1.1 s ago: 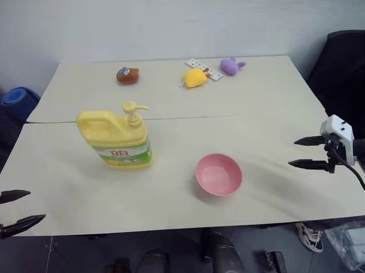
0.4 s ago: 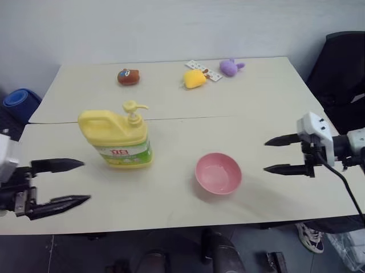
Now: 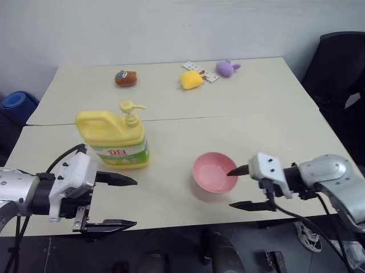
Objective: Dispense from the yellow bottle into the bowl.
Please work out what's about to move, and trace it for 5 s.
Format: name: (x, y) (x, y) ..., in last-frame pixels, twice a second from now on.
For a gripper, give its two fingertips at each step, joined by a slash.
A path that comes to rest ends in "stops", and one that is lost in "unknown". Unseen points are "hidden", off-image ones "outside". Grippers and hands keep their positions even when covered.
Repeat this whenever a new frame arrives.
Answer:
pink bowl: (217, 173) (216, 173) (214, 165) (203, 136) (170, 110) (160, 109) (155, 107) (151, 105) (150, 104) (154, 106) (156, 108)
left gripper: (137, 183)/(137, 223) (147, 177)/(146, 216) (144, 163)/(145, 200) (133, 117)/(137, 150) (118, 86)/(121, 96) (124, 98)/(124, 100) (125, 101)/(125, 104) (127, 102)/(127, 104) (122, 97)/(122, 99) stops
right gripper: (226, 175)/(229, 205) (209, 179)/(209, 202) (207, 177)/(207, 186) (200, 150)/(198, 157) (174, 123)/(172, 132) (166, 123)/(165, 133) (163, 122)/(162, 132) (160, 120)/(159, 131) (159, 120)/(159, 131) (163, 123)/(163, 133) (165, 125)/(165, 134)

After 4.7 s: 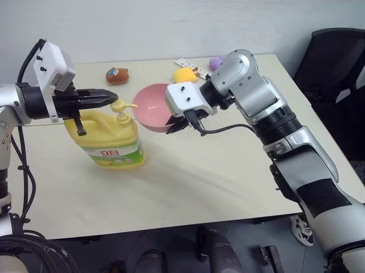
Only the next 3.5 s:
pink bowl: (156, 108) (156, 108) (156, 108) (158, 109) (161, 114) (183, 136) (198, 146) (205, 148)
left gripper: (118, 96)/(118, 98) (120, 97)/(120, 99) (123, 98)/(123, 100) (126, 102)/(126, 104) (121, 106)/(122, 112) (74, 131)/(82, 157) (46, 167)/(61, 200) (25, 186)/(43, 215)
right gripper: (165, 125)/(165, 134) (164, 125)/(165, 135) (165, 125)/(165, 135) (166, 126)/(167, 136) (169, 131)/(170, 139) (185, 150)/(185, 157) (194, 159)/(194, 167) (239, 138)/(238, 156)

